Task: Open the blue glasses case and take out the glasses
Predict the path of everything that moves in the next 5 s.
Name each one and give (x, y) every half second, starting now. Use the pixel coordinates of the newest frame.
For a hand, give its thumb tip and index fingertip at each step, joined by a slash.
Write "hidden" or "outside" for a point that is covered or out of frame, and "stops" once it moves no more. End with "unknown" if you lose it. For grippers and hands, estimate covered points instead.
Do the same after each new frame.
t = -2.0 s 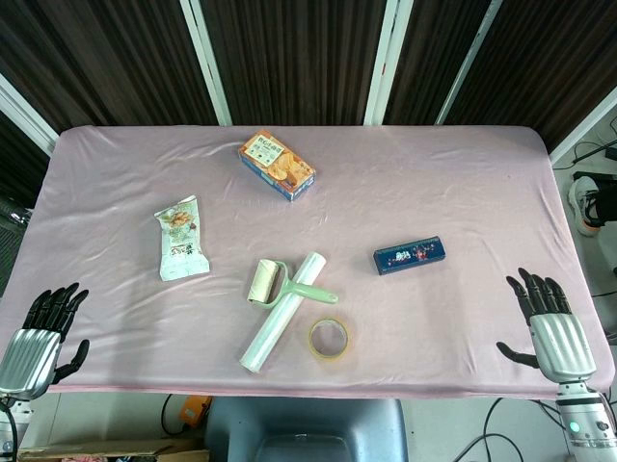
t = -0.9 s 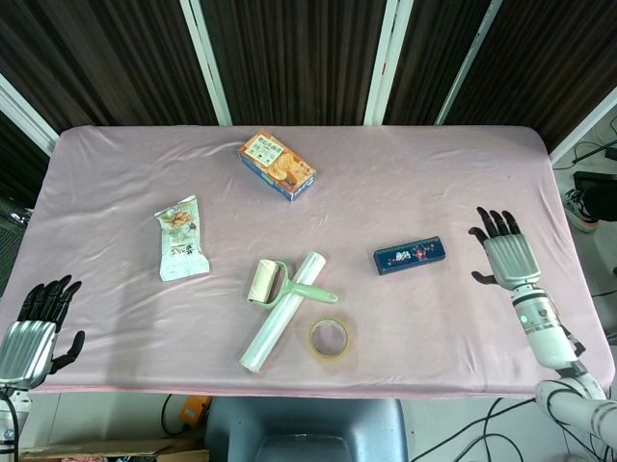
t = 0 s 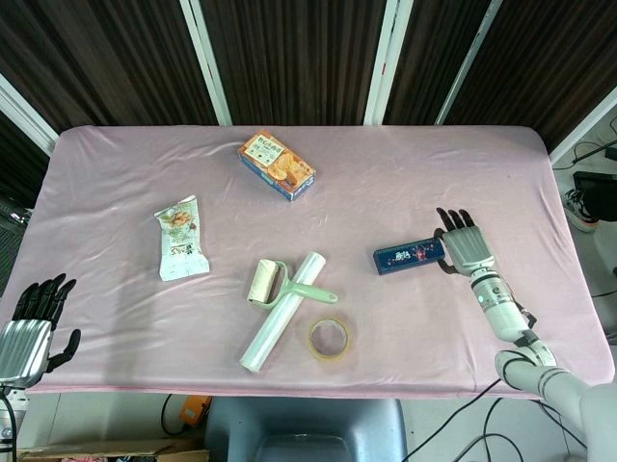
blue glasses case: (409, 255) (409, 256) (406, 254) (401, 243) (399, 244) (399, 244) (396, 247) (385, 275) (399, 307) (424, 313) (434, 301)
wire-framed glasses: hidden hidden hidden (406, 256) (406, 256) (406, 256) (402, 260) (396, 279) (407, 300) (423, 298) (425, 289)
right robot hand: (439, 260)/(436, 238) (439, 258)/(435, 239) (436, 253)/(431, 235) (419, 227)/(414, 202) (404, 243)/(397, 203) (405, 278)/(393, 244) (397, 298)/(382, 265) (410, 331)/(387, 287) (448, 348)/(426, 308) (469, 326)/(455, 295) (458, 301)/(446, 270)

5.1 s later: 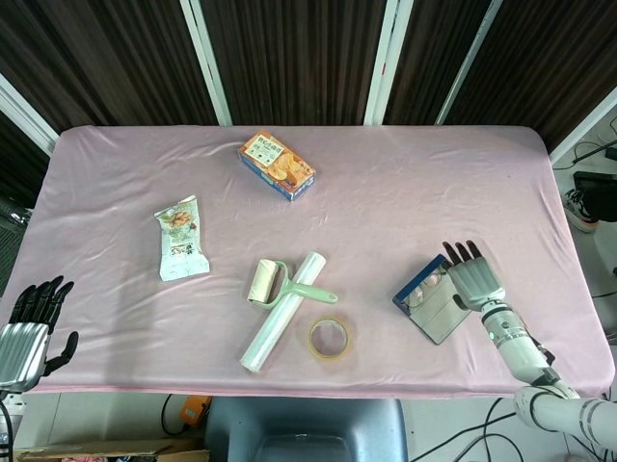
blue glasses case: (436, 298) (436, 299) (436, 300) (433, 301) (424, 298) (412, 290) (406, 287) (417, 273) (437, 253) stops
wire-framed glasses: (425, 288) (425, 288) (425, 289) (423, 289) (418, 284) (408, 280) (413, 299) (424, 312) stops
right robot hand: (455, 296)/(443, 266) (441, 290)/(428, 262) (427, 287)/(415, 263) (422, 284)/(412, 262) (418, 278)/(409, 258) (406, 275)/(396, 254) (398, 277)/(389, 256) (410, 263)/(402, 241) (431, 242)/(425, 219) (419, 260)/(409, 235) (429, 301)/(418, 280)

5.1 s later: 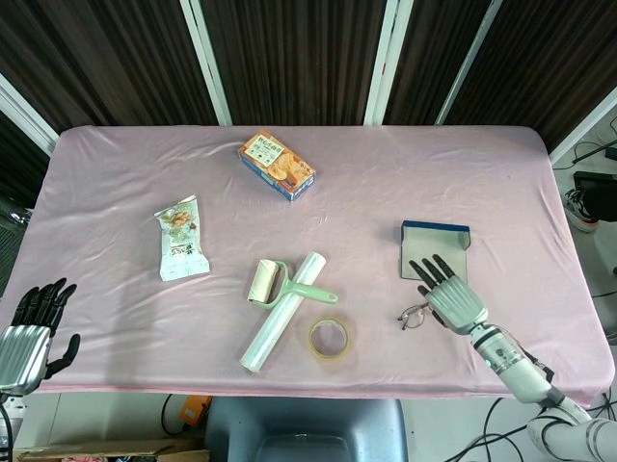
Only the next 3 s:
wire-framed glasses: (425, 311) (425, 311) (424, 310) (419, 306) (391, 294) (359, 294) (354, 295)
right robot hand: (431, 309)/(419, 289) (428, 309)/(416, 291) (426, 309)/(416, 293) (419, 306)/(411, 292) (392, 295)/(384, 280) (358, 294)/(350, 277) (377, 303)/(358, 265)

